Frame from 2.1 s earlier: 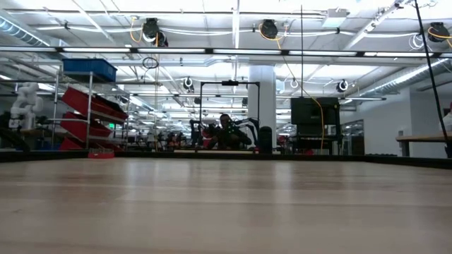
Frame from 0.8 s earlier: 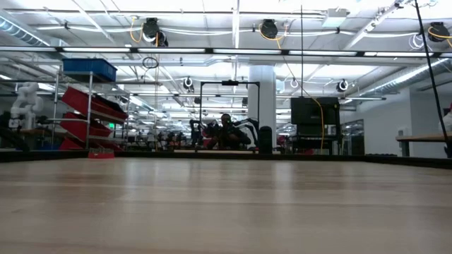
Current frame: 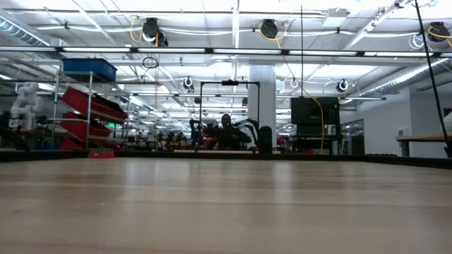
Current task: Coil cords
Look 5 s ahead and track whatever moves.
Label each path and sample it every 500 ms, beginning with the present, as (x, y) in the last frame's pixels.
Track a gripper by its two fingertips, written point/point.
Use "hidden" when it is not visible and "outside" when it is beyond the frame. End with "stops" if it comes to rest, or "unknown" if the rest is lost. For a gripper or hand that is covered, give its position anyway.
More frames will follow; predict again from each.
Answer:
right gripper: (224, 129)/(227, 131) (225, 131)/(228, 133) (229, 135)/(232, 137) (232, 138)/(235, 140) (234, 139)/(237, 141) (235, 137)/(238, 139) (235, 135)/(238, 138) stops

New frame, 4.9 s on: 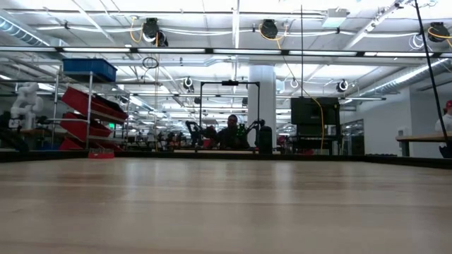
left gripper: (209, 138)/(213, 136) (210, 137)/(213, 136) (211, 137)/(215, 135) (212, 137)/(216, 135) (213, 137)/(217, 135) (215, 136)/(219, 135) (218, 135)/(221, 134) (219, 135)/(223, 134) stops

